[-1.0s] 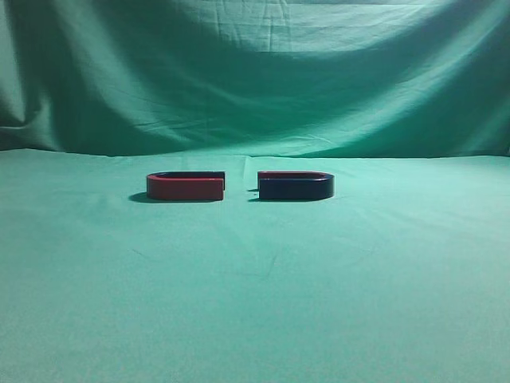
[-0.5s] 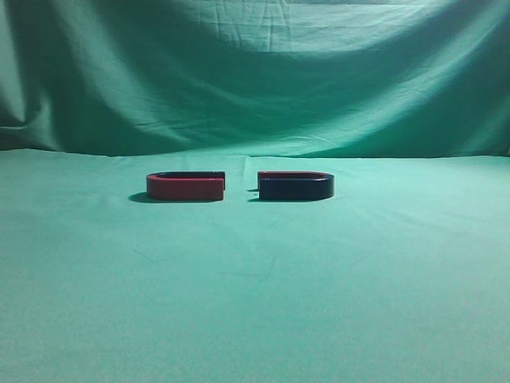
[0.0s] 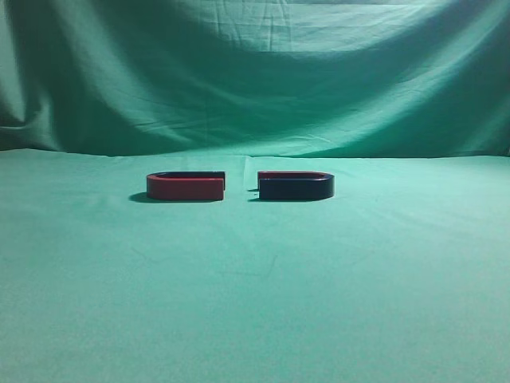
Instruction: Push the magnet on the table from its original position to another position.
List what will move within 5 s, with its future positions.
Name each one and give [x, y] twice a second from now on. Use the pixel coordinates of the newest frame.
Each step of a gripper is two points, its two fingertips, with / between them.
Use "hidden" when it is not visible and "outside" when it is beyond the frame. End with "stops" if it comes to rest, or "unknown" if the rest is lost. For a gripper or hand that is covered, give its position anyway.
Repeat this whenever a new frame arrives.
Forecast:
red and blue horseshoe magnet: [296, 185] [296, 185] [296, 185] [296, 185] [296, 185] [296, 185] [293, 185] [270, 186] [262, 186] stops
robot's right gripper: outside outside outside [450, 57]/[450, 57] [367, 148]/[367, 148] [348, 184]/[348, 184] [338, 183]/[338, 183] [313, 183]/[313, 183] [325, 148]/[325, 148] outside outside

